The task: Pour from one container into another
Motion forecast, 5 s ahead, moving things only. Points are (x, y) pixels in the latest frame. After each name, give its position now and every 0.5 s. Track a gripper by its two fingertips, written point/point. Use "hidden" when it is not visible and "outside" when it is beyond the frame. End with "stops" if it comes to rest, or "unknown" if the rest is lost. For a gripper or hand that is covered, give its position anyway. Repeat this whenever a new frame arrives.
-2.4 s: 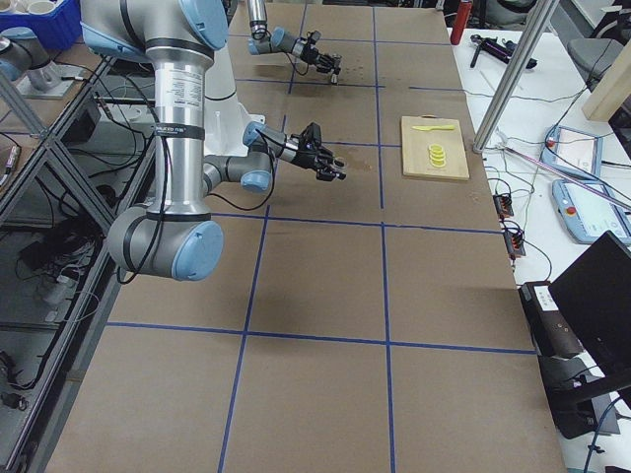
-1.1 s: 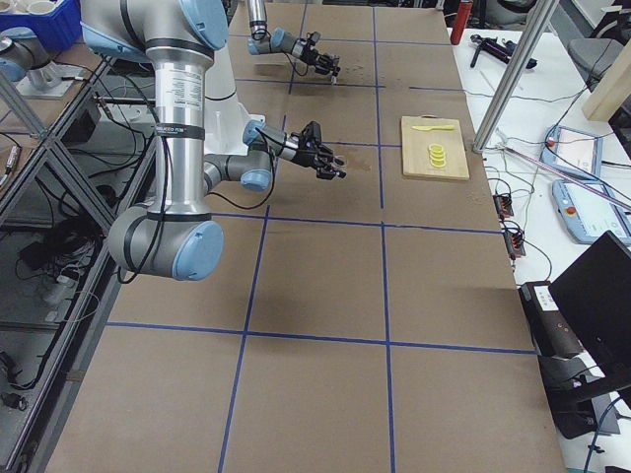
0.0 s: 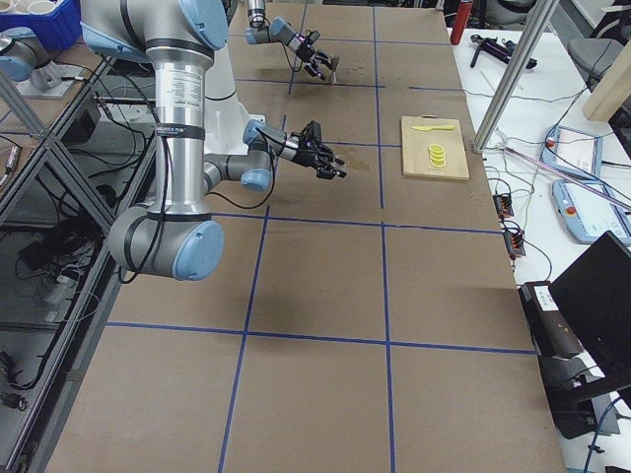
small clear glass cup: (340, 167) (340, 167) (341, 168) (341, 169) (342, 183) (341, 198) (334, 207) (331, 214) stops
robot's left gripper: (331, 73)/(324, 83) (327, 72)/(319, 82) (328, 61)/(318, 72) (338, 44)/(328, 54) (346, 34)/(338, 41) (341, 33)/(334, 37) (345, 29)/(337, 35) (350, 23)/(343, 30) stops
robot's right gripper: (344, 166)/(346, 176) (344, 166)/(346, 176) (345, 167)/(346, 177) (347, 168)/(347, 179) (348, 181)/(349, 192) (346, 196)/(347, 207) (340, 206)/(340, 217) (337, 214)/(337, 225) stops

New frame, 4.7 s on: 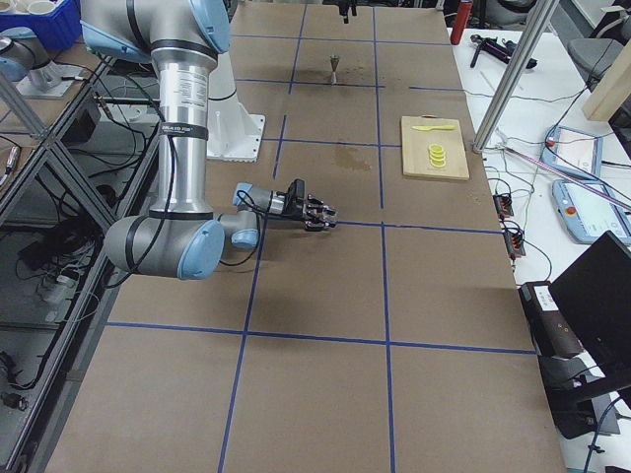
robot's right gripper: (336, 215)/(336, 225) (335, 217)/(335, 228) (335, 218)/(335, 229) (334, 216)/(334, 230) (332, 214)/(333, 230) (326, 207)/(329, 227) (319, 209)/(323, 229) (319, 207)/(323, 229) (328, 221)/(333, 244) (335, 260)/(343, 288) (324, 281)/(329, 314)

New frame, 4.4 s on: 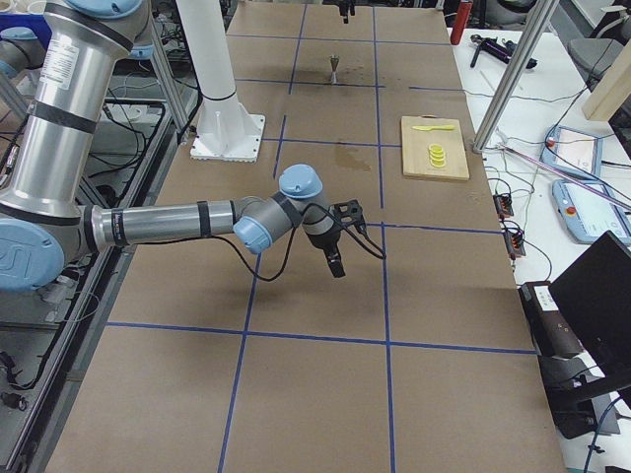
robot's left gripper: (350, 20)/(344, 28) (349, 21)/(342, 27) (348, 20)/(340, 25) (354, 3)/(346, 11) outside outside outside stops
robot's right gripper: (334, 249)/(342, 276) (327, 279)/(333, 312) (317, 287)/(319, 321) (316, 292)/(317, 327) (319, 295)/(321, 329) (325, 294)/(328, 328) (325, 292)/(327, 326) (322, 296)/(323, 330) (325, 295)/(322, 329) stops

